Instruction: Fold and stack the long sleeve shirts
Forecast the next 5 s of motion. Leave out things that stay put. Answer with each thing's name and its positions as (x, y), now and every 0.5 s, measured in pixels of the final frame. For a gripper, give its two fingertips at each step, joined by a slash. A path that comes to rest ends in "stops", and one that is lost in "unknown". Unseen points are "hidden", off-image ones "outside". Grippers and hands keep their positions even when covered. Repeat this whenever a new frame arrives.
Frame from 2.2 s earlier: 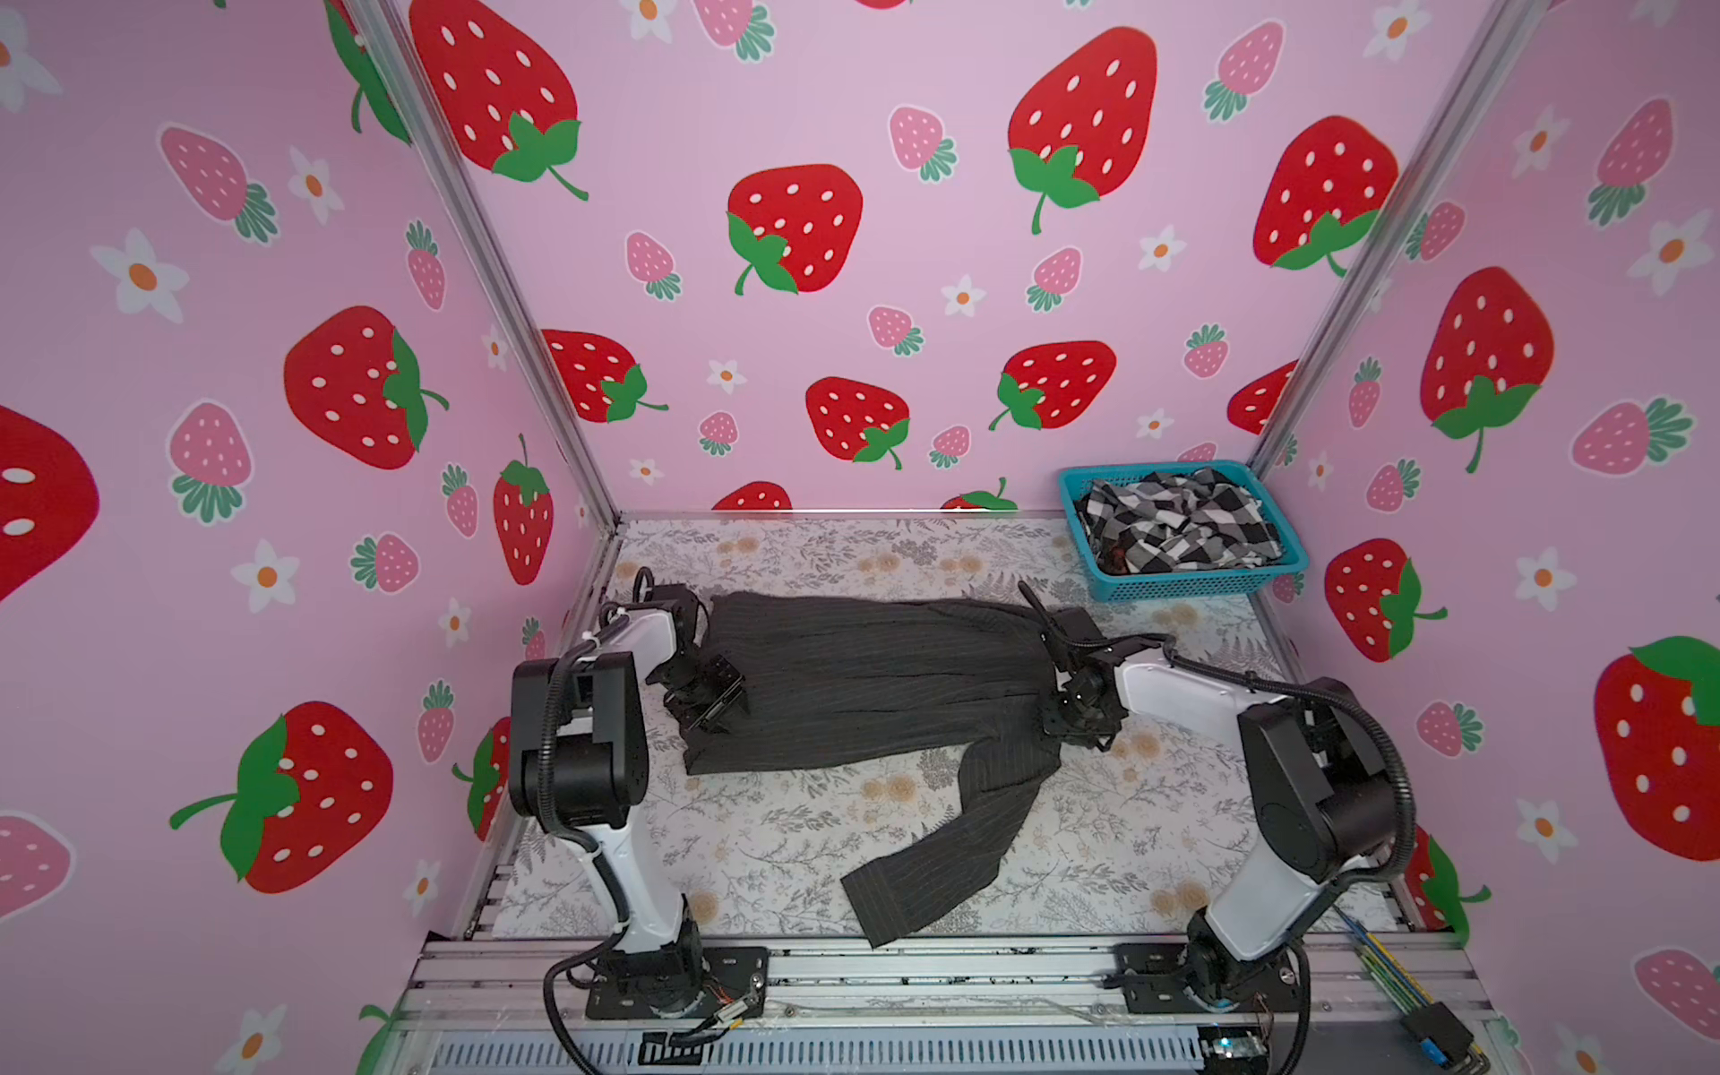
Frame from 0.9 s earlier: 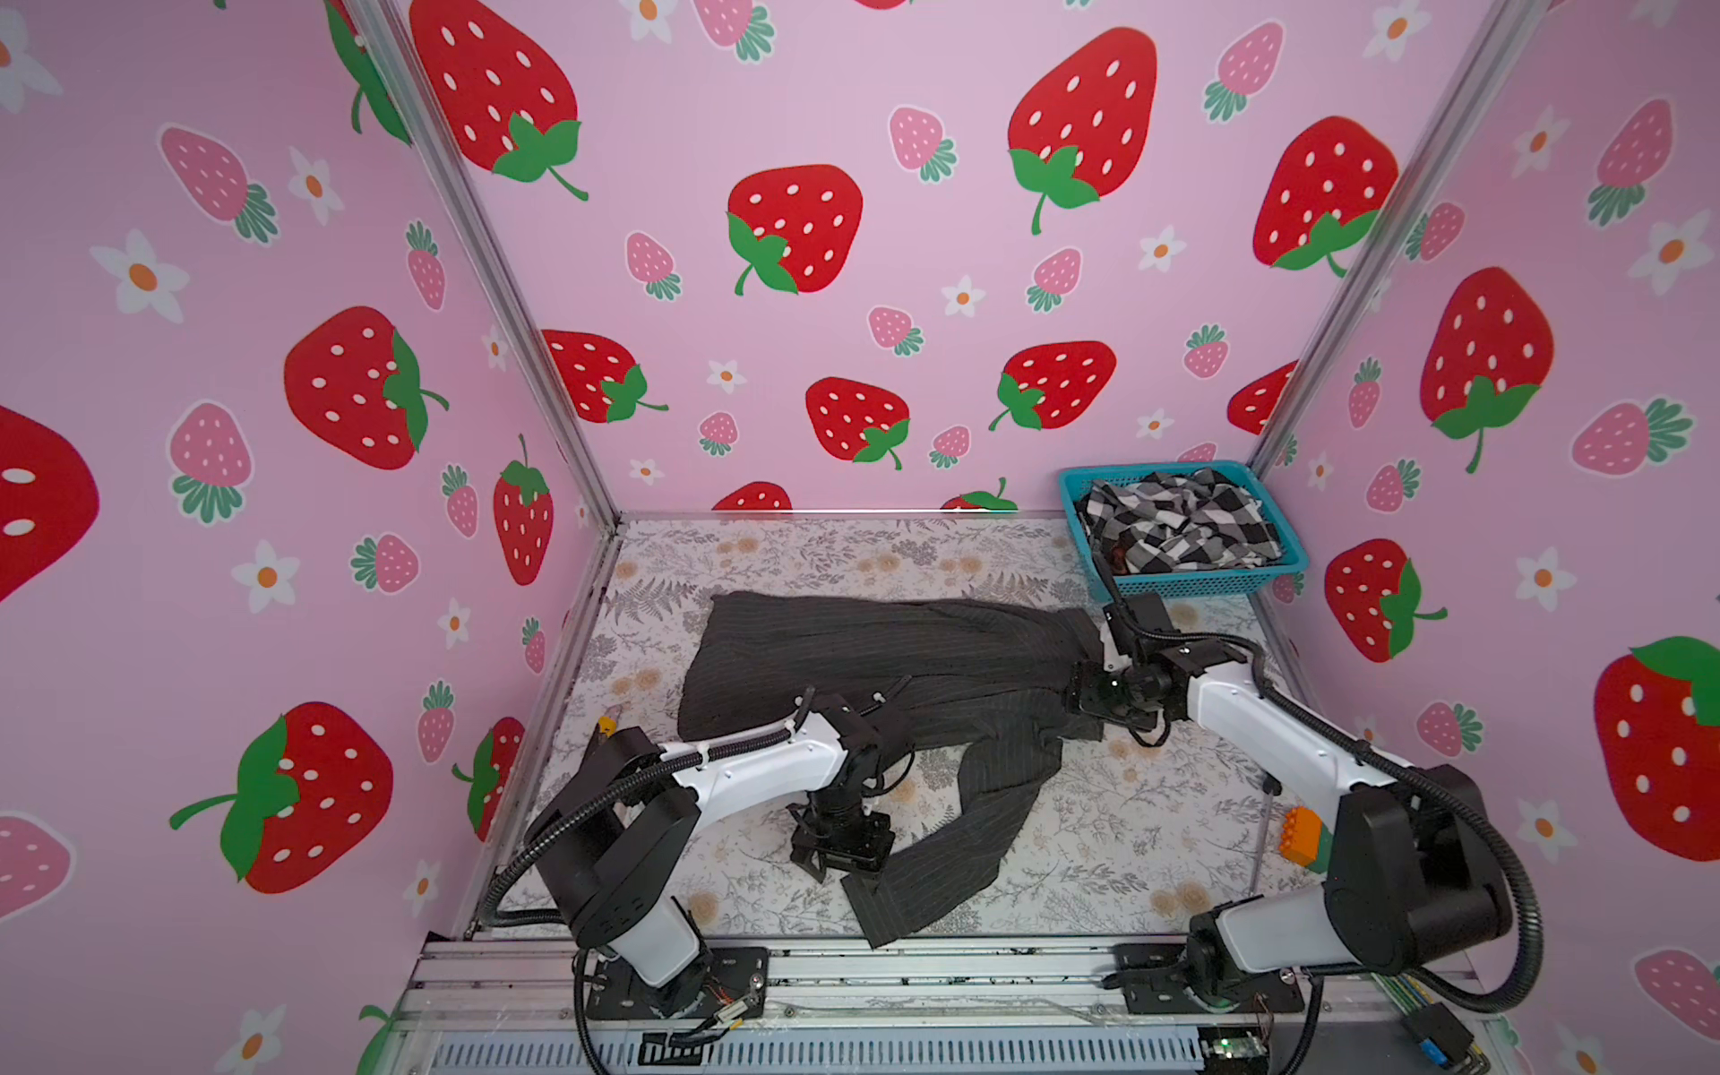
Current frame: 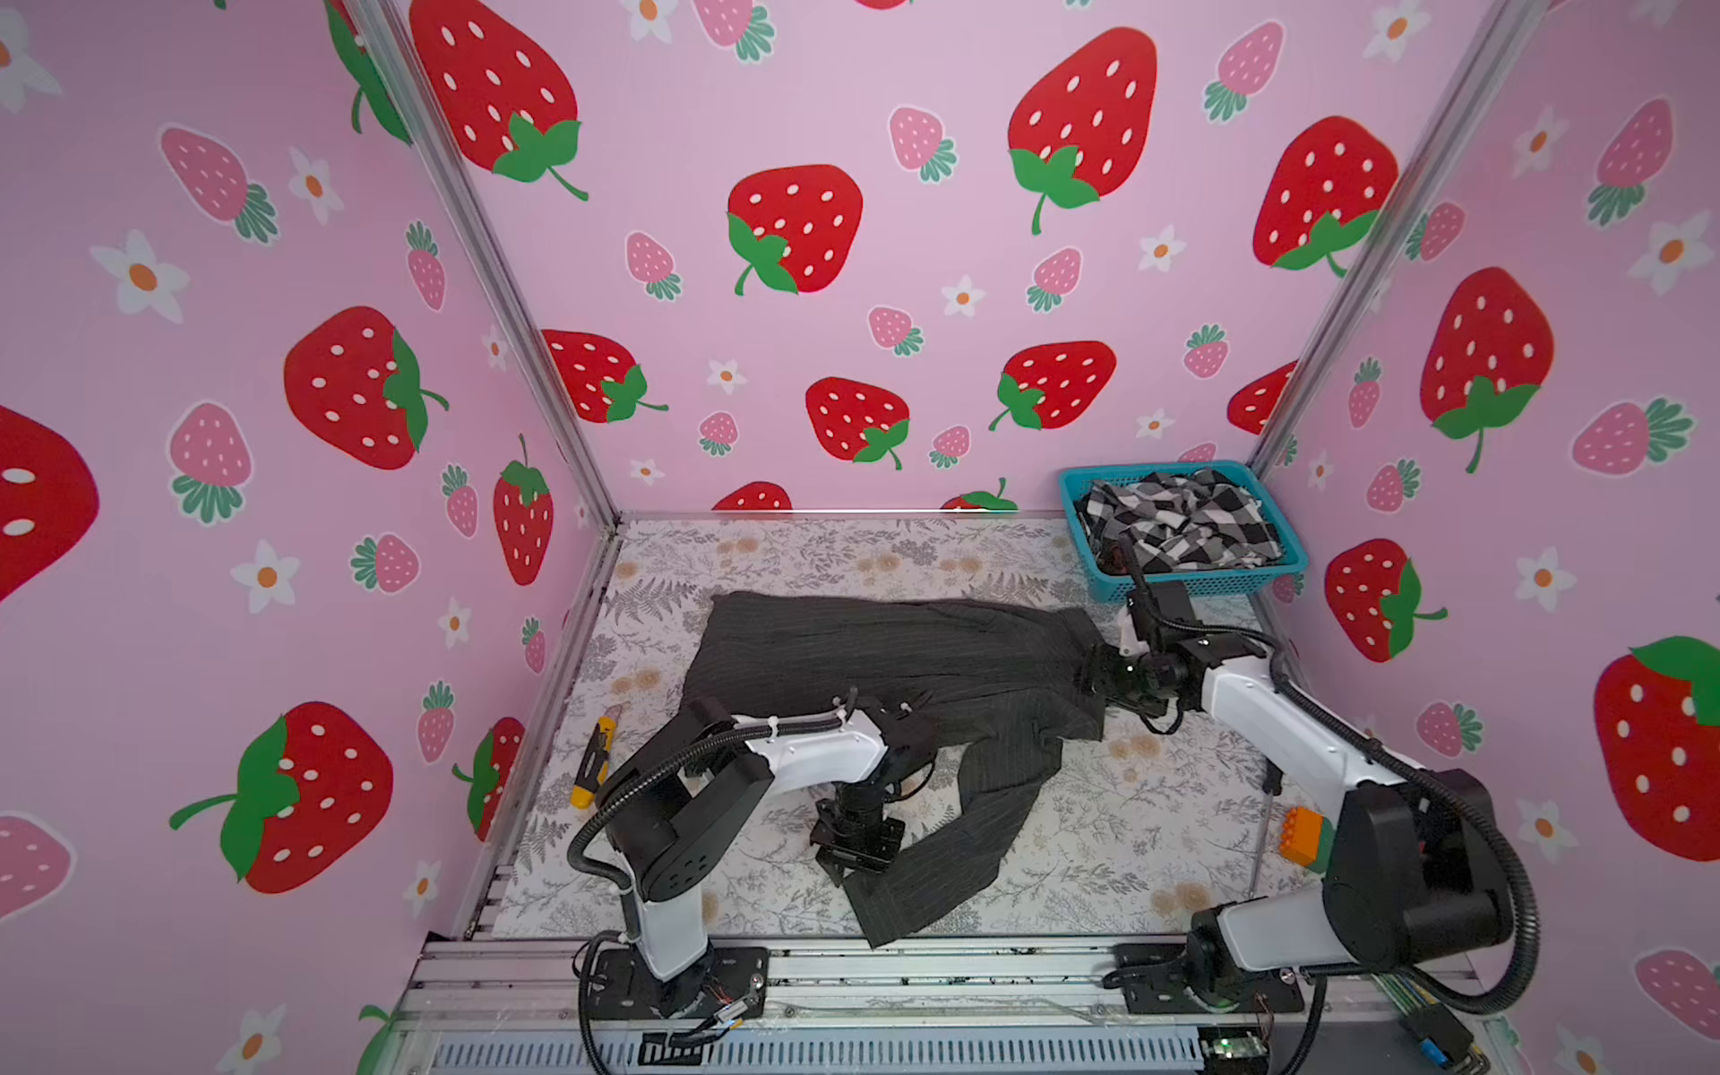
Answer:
dark gray long sleeve shirt: (903, 709) (908, 709) (895, 683) (888, 680) (888, 677) (886, 672) stops
robot's left gripper: (843, 885)/(869, 893) (864, 869)/(865, 869) (870, 680)/(871, 680) (839, 594)/(840, 594) (825, 544)/(826, 544) (832, 531)/(834, 531) (829, 511)/(830, 511) (833, 502)/(834, 502) (837, 503)/(838, 503) (806, 500)/(807, 499) (767, 573)/(767, 572)
robot's right gripper: (1076, 680)/(1114, 694) (1092, 652)/(1130, 667) (1087, 689)/(1131, 707) (1081, 684)/(1112, 712) (1081, 697)/(1108, 723) (1094, 665)/(1140, 685) (1029, 722)/(1093, 721) (1075, 712)/(1128, 741) (1057, 730)/(1073, 744) (1097, 672)/(1097, 673) (1088, 655)/(1088, 655)

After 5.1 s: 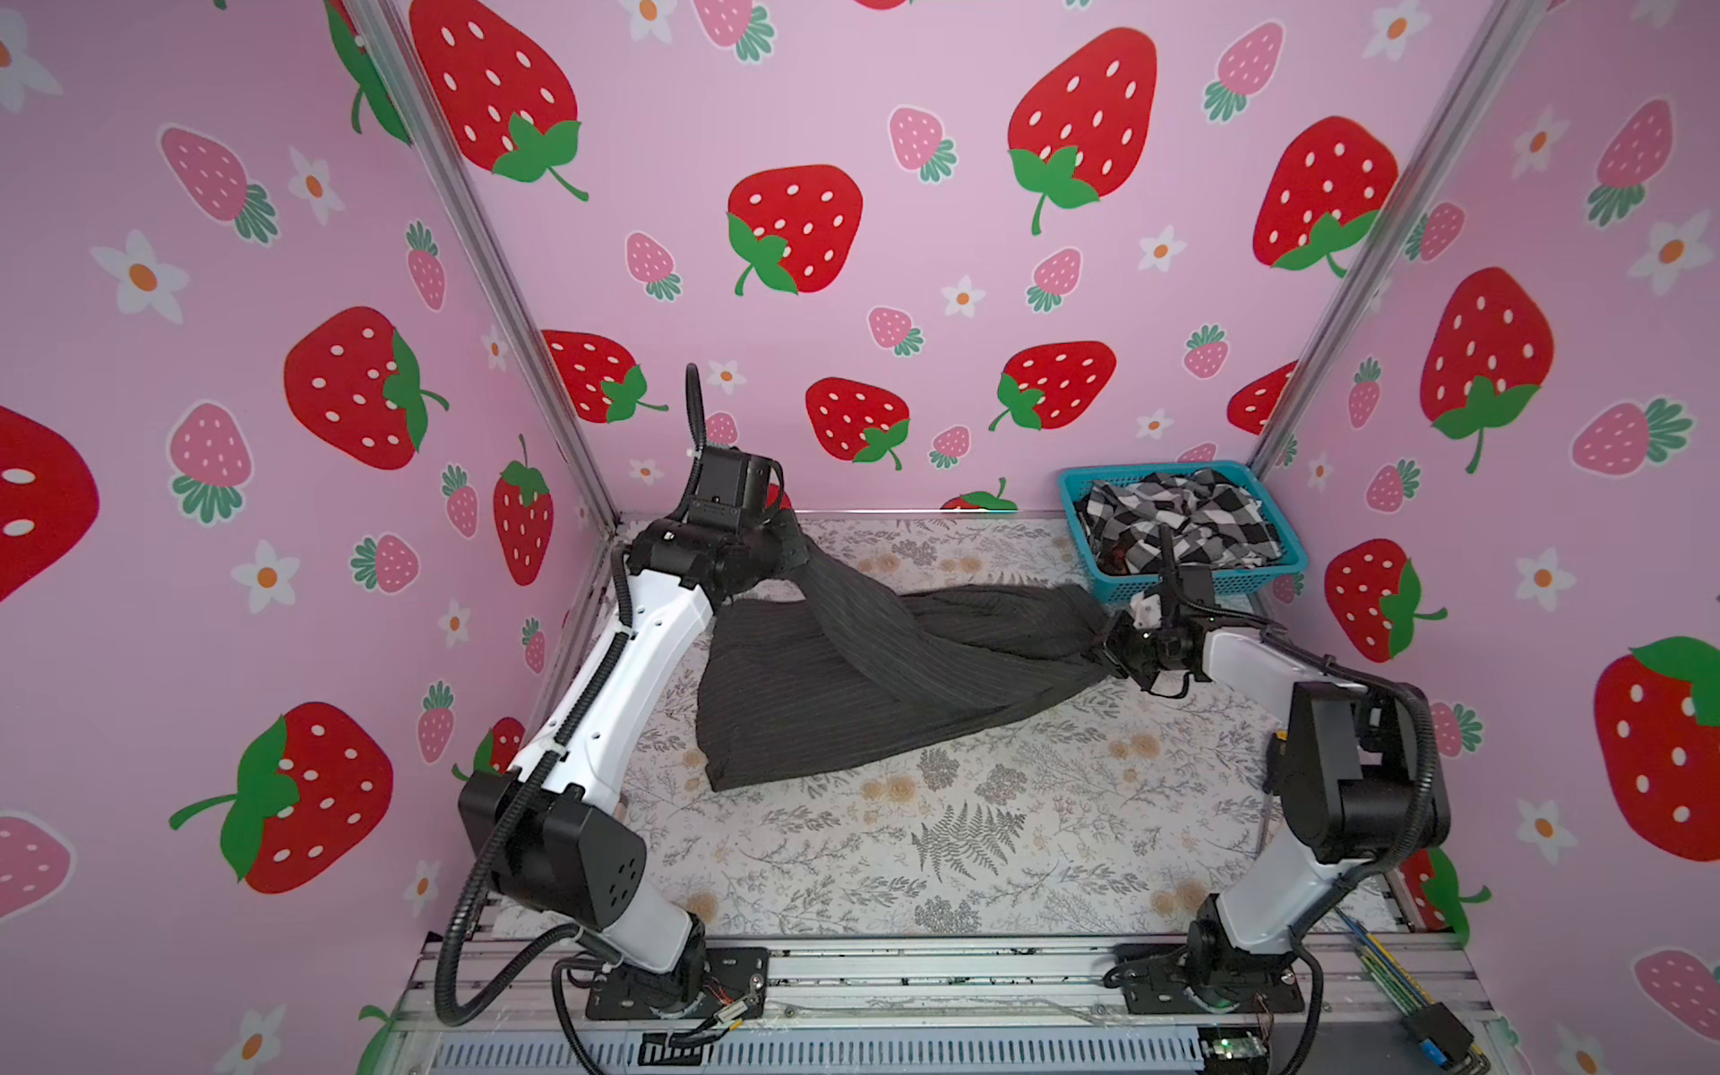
dark gray long sleeve shirt: (876, 664) (882, 668) (887, 675) (887, 675) (887, 675) (887, 675) (887, 675) (887, 675) (886, 676) (891, 696) (906, 736)
robot's left gripper: (784, 543)/(785, 543) (733, 560)/(734, 560) (730, 658)/(731, 658) (724, 670)/(724, 670) (674, 730)/(725, 687) (709, 758)/(747, 712) (728, 753)/(752, 709) (721, 720)/(722, 719) (698, 782)/(730, 742) (775, 721)/(775, 721) (746, 811)/(746, 811)
robot's right gripper: (1084, 654)/(1084, 654) (1089, 668)/(1090, 668) (1081, 675)/(1081, 675) (1079, 672)/(1079, 672) (1069, 679)/(1086, 702) (1063, 659)/(1083, 669) (1019, 648)/(1031, 653) (1023, 677)/(1032, 680) (1024, 676)/(1035, 679) (981, 666)/(995, 668) (1000, 782)/(1014, 783)

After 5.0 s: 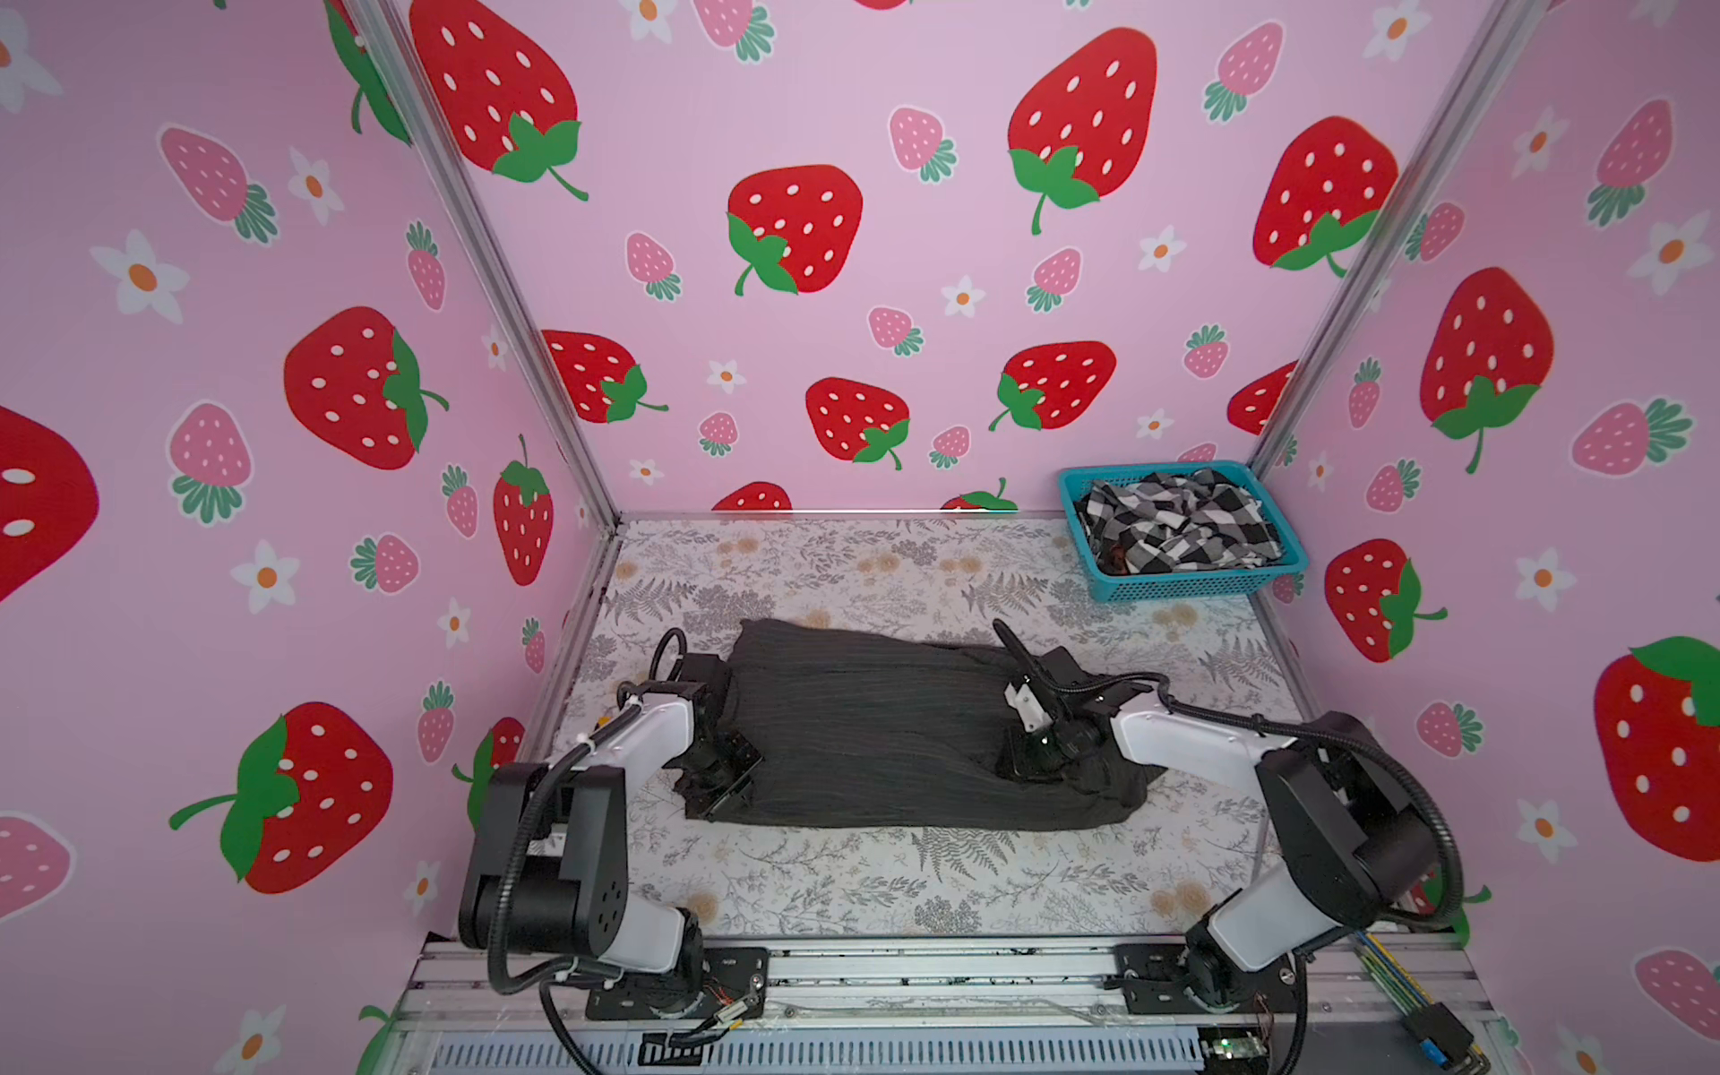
dark gray long sleeve shirt: (906, 734) (914, 761) (912, 761) (911, 761) (911, 761) (911, 762) stops
robot's left gripper: (748, 804)/(748, 804) (766, 706)/(766, 706) (770, 736)/(771, 735) (743, 769)/(743, 769) (735, 723)/(762, 697) (722, 680)/(761, 656) (748, 656)/(749, 656) (729, 658)/(753, 645) (740, 664)/(741, 664) (745, 709)/(746, 709) (747, 792)/(748, 792)
robot's right gripper: (997, 774)/(1011, 775) (956, 632)/(995, 627) (956, 666)/(973, 658) (1028, 636)/(1033, 635) (934, 670)/(963, 654) (931, 667)/(960, 653) (928, 634)/(959, 623) (926, 642)/(956, 632) (928, 648)/(957, 639) (893, 619)/(935, 604) (851, 689)/(885, 664)

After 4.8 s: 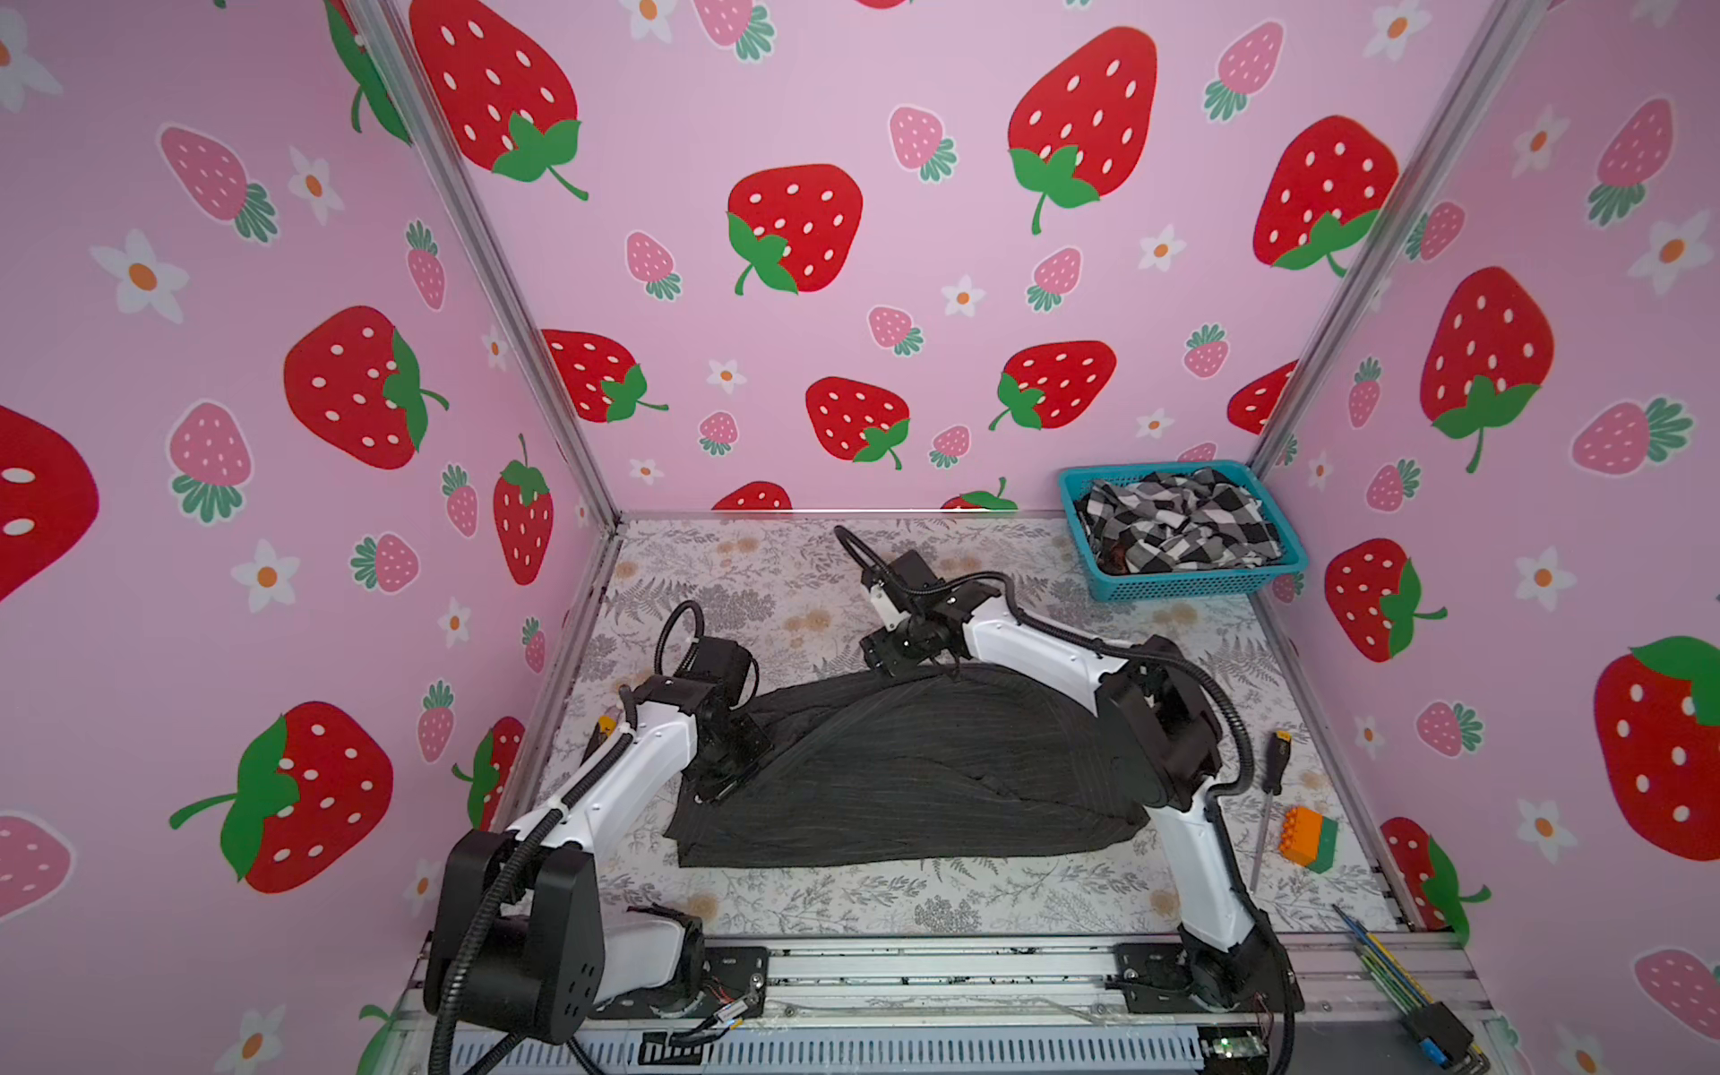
dark gray long sleeve shirt: (914, 769) (906, 782) (910, 778) (937, 754) (930, 745) (926, 735) (924, 731) (924, 731) (923, 729) (920, 724) (922, 740)
robot's left gripper: (748, 778)/(749, 778) (745, 812)/(746, 811) (745, 812)/(745, 812) (741, 781)/(742, 780) (753, 652)/(753, 652) (734, 659)/(734, 659) (709, 655)/(739, 635) (722, 663)/(742, 651) (733, 649)/(734, 649) (727, 654)/(727, 653) (720, 706)/(721, 705)
robot's right gripper: (866, 663)/(903, 641) (831, 691)/(857, 667) (854, 670)/(854, 670) (982, 559)/(982, 559) (965, 579)/(1013, 573) (999, 630)/(1041, 619) (1014, 616)/(1046, 613) (1009, 617)/(1031, 617) (1023, 614)/(1023, 614) (1036, 612)/(1036, 612) (1051, 677)/(1051, 677)

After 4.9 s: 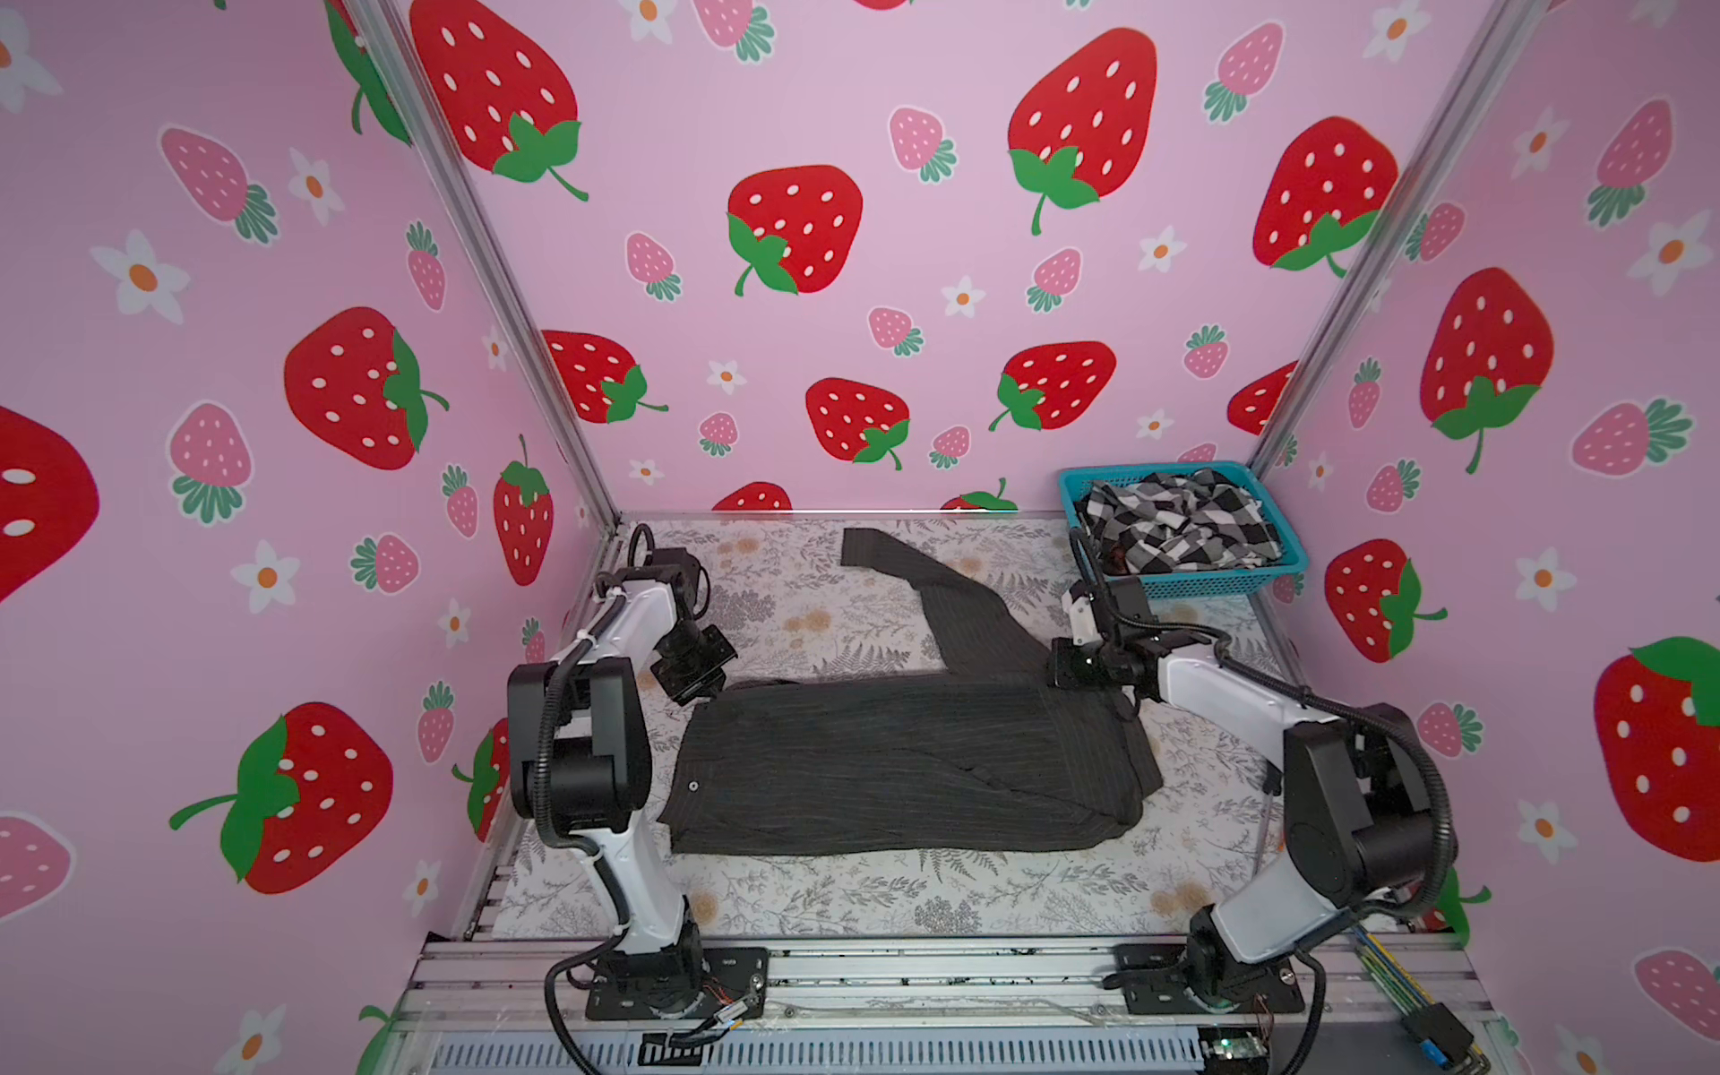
robot's left gripper: (718, 693)/(718, 693) (717, 704)/(718, 703) (690, 726)/(717, 705) (761, 719)/(771, 711) (749, 734)/(752, 732) (757, 660)/(771, 649) (778, 685)/(794, 672) (783, 648)/(816, 602) (879, 721)/(910, 662) (868, 716)/(892, 654) (878, 715)/(892, 673)
robot's right gripper: (1048, 668)/(1048, 668) (1053, 697)/(1053, 697) (1041, 671)/(1084, 674) (1018, 705)/(1040, 704) (981, 622)/(1024, 616) (926, 604)/(967, 590) (936, 598)/(936, 598) (916, 561)/(917, 560) (920, 641)/(921, 641) (929, 642)/(929, 642) (934, 651)/(934, 650)

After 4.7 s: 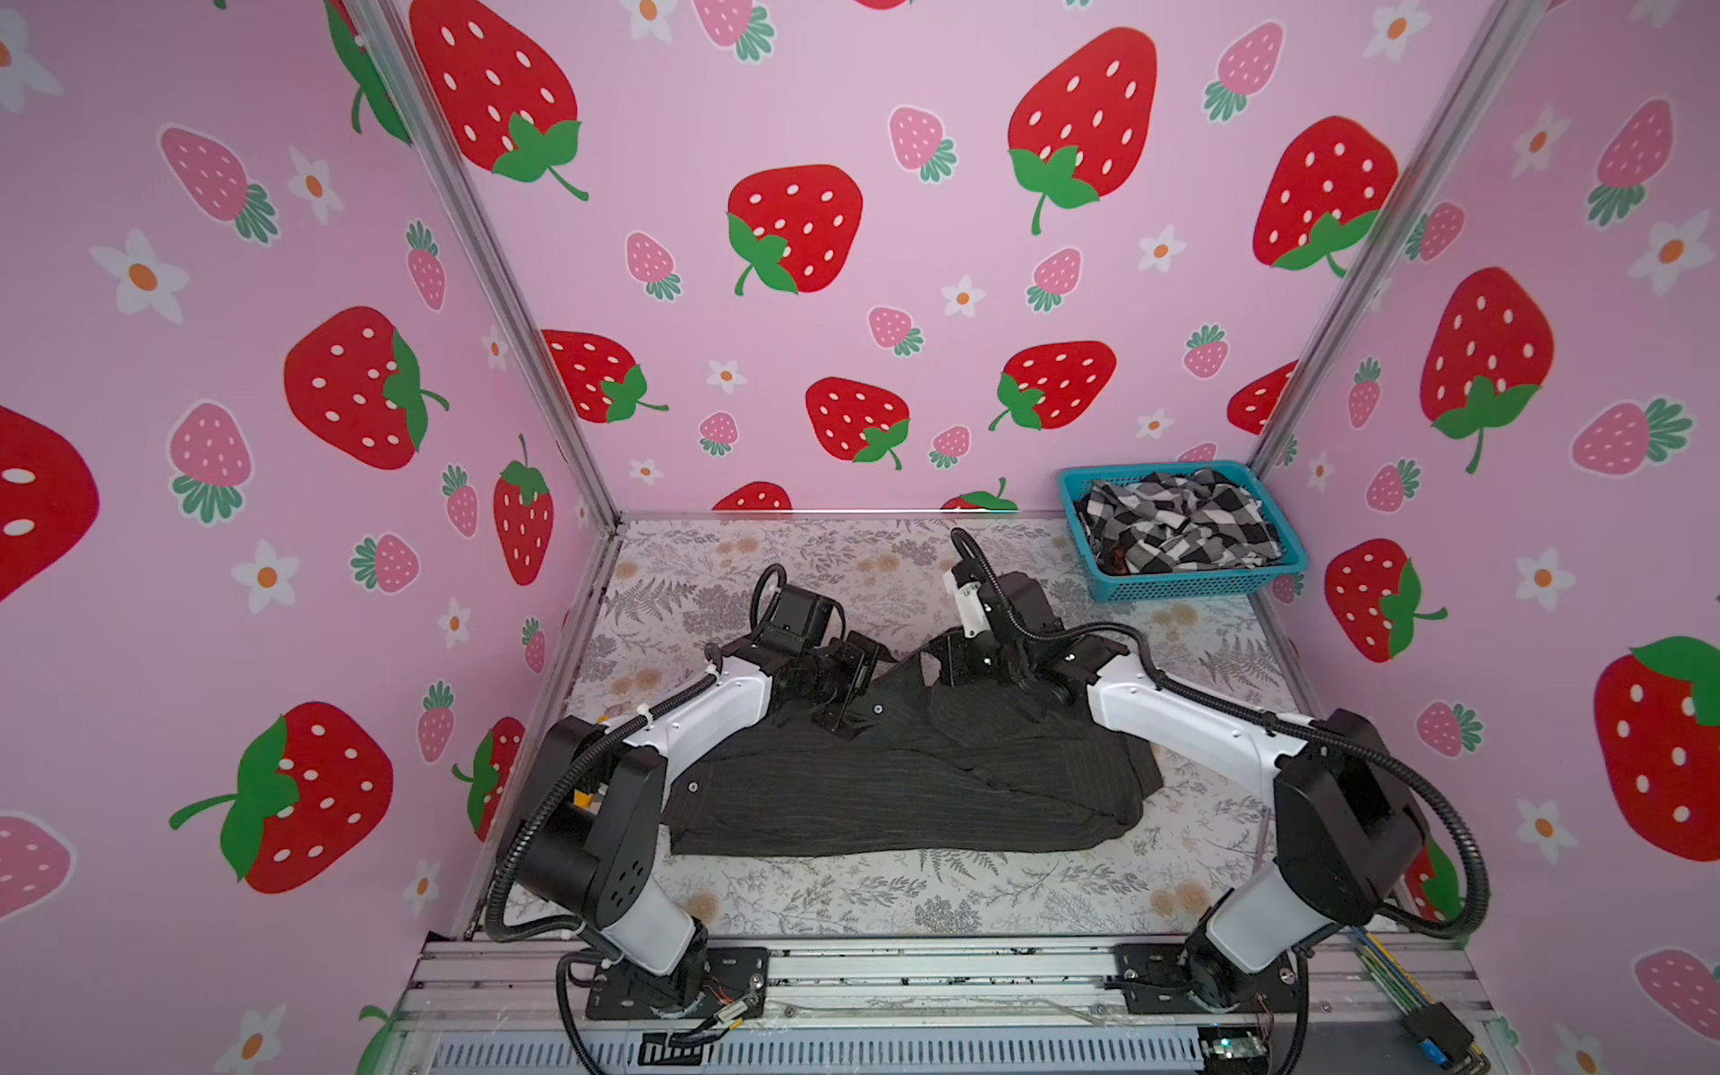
robot's left gripper: (874, 718)/(894, 661) (876, 727)/(892, 680) (880, 688)/(880, 687) (841, 552)/(842, 552) (830, 614)/(830, 614) (834, 631)/(834, 630) (829, 640)/(830, 639) (774, 568)/(775, 567) (714, 724)/(715, 724) (720, 678)/(721, 678) (718, 702)/(719, 701)
robot's right gripper: (930, 646)/(931, 646) (936, 652)/(936, 652) (934, 653)/(938, 653) (997, 624)/(1050, 628) (1039, 702)/(1081, 726) (1063, 714)/(1086, 728) (1078, 705)/(1078, 706) (1076, 702)/(1077, 702) (1071, 731)/(1072, 731) stops

